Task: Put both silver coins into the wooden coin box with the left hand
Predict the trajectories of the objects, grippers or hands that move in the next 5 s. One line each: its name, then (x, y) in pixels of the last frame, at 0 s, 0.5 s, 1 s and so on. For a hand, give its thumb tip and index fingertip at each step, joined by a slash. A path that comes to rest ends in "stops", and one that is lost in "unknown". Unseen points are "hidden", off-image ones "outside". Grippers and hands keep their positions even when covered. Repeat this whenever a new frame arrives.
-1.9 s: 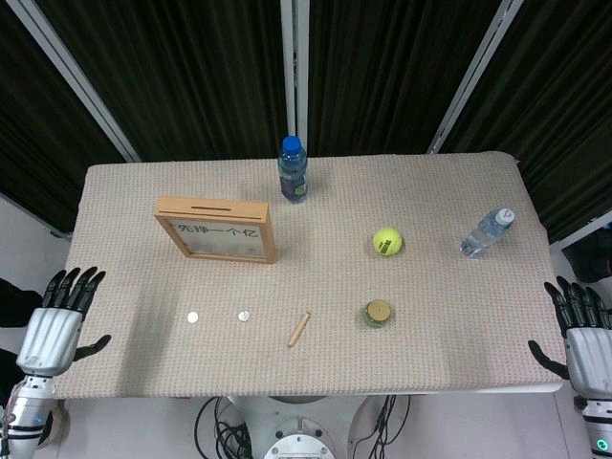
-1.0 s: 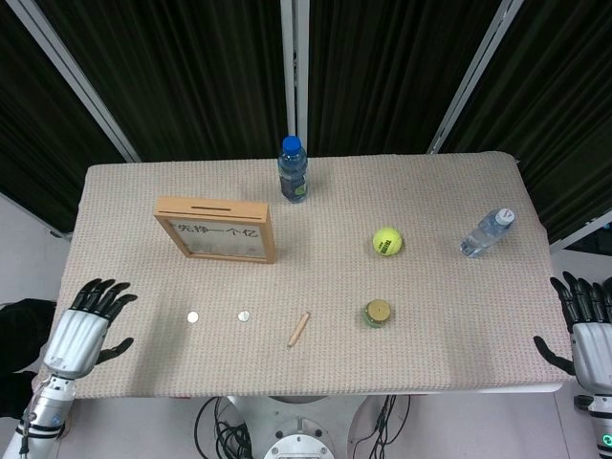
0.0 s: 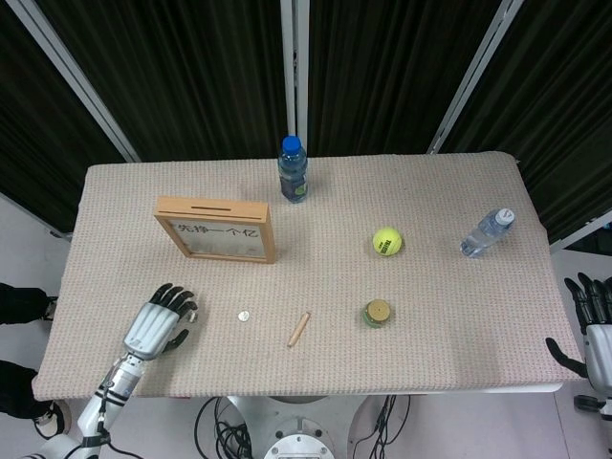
silver coin: (192, 317) (192, 317) (192, 317) (192, 317) (192, 317) (192, 317) (192, 317) (191, 316) (192, 316) (192, 313) (172, 301)
left robot hand: (187, 331)/(196, 308) (189, 332)/(194, 317) (190, 331)/(194, 317) (190, 330)/(194, 317) (190, 327)/(193, 317) (190, 324)/(194, 317) (193, 320)/(194, 310) (190, 319)/(189, 313) (191, 317)/(190, 313) (191, 315)/(190, 311) (171, 303)/(170, 300)

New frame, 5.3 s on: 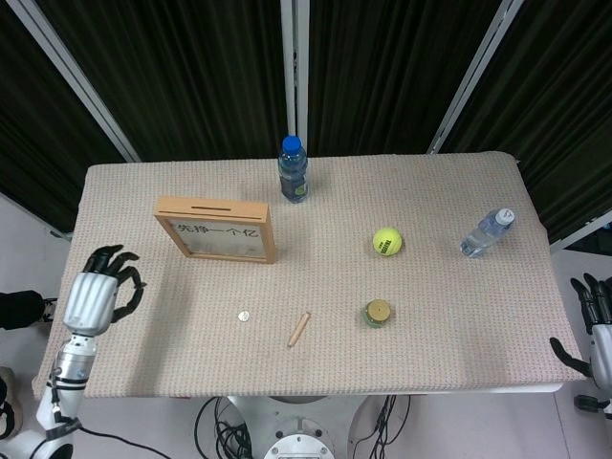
silver coin: (142, 285) (120, 222) (180, 208) (203, 208) (209, 209) (210, 209) hidden hidden hidden hidden hidden
left robot hand: (142, 288)/(140, 284) (118, 226)/(116, 221) (178, 210)/(177, 205) (202, 210)/(201, 205) (208, 212)/(206, 207) (209, 210)/(212, 197) (206, 209)/(217, 185) (184, 261)/(193, 237) (179, 316)/(189, 296) (216, 327)/(226, 310) (234, 328)/(243, 314)

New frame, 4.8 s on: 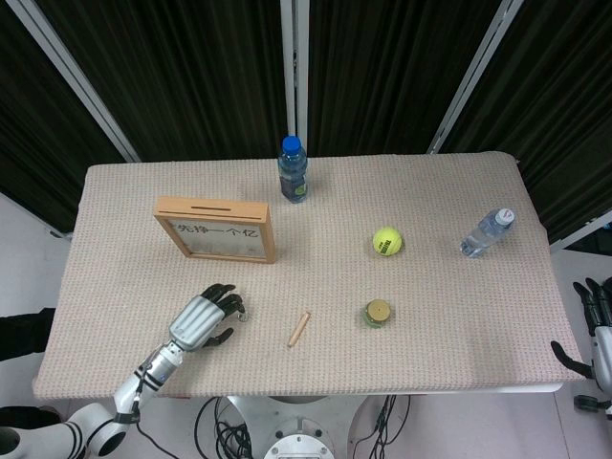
silver coin: (244, 316) (244, 316) (244, 316) (244, 316) (244, 318) (244, 318) (243, 318) (241, 318) (231, 313) (174, 285) (135, 243)
left robot hand: (232, 329)/(243, 313) (235, 326)/(243, 316) (236, 325)/(244, 316) (238, 323)/(245, 316) (241, 321)/(246, 317) (243, 321)/(245, 316) (242, 322)/(244, 314) (239, 320)/(241, 315) (230, 316)/(231, 311) (172, 288)/(172, 283) (133, 245)/(131, 241)
right robot hand: (553, 342)/(574, 283) (557, 343)/(580, 284) (557, 343)/(580, 284) (558, 344)/(582, 285) (562, 345)/(586, 286) (563, 344)/(587, 285) (562, 345)/(585, 286) (563, 346)/(587, 287) (565, 344)/(588, 285) (563, 342)/(587, 283) (559, 340)/(582, 281)
human hand: outside outside outside outside (3, 291)/(11, 295) (14, 223)/(27, 226) (19, 257)/(29, 259) (10, 314)/(18, 317) (12, 279)/(20, 281) (18, 232)/(26, 234) (9, 288)/(12, 295)

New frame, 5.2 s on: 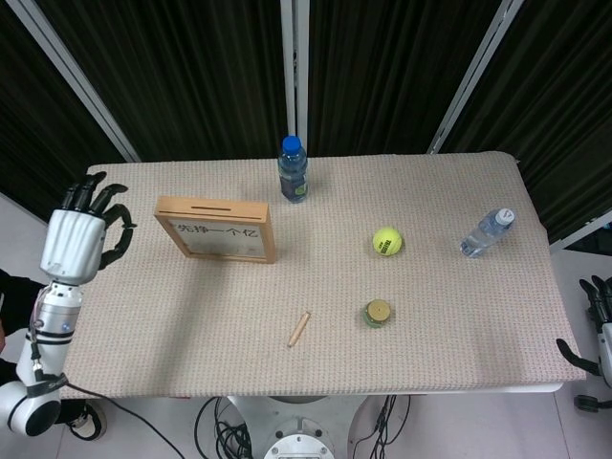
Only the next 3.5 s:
silver coin: (133, 226) (183, 205) (205, 208) (208, 208) (208, 206) (208, 208) hidden hidden
left robot hand: (131, 229)/(129, 224) (182, 207)/(181, 202) (204, 210)/(204, 206) (208, 209)/(207, 205) (207, 208)/(206, 203) (205, 209)/(208, 200) (193, 215)/(199, 193) (177, 224)/(182, 195)

